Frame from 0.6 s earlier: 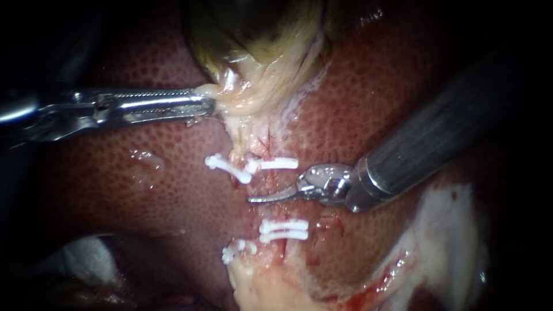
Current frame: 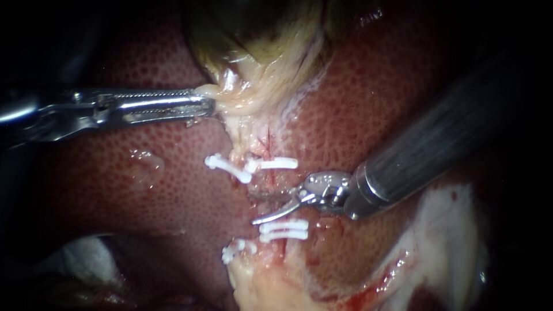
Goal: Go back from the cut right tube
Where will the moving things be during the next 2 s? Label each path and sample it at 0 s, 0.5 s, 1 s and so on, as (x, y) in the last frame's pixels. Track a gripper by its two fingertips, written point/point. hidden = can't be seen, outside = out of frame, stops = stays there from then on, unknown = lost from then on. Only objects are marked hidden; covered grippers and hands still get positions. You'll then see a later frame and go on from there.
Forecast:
left gripper: (210, 92)/(214, 106) (209, 91)/(214, 106) (209, 91)/(213, 106) (218, 100)/(223, 112) (240, 112)/(246, 122)
right gripper: (253, 223)/(250, 195) (287, 215)/(283, 183) (322, 208)/(315, 170) (339, 201)/(334, 161) (340, 201)/(335, 160)

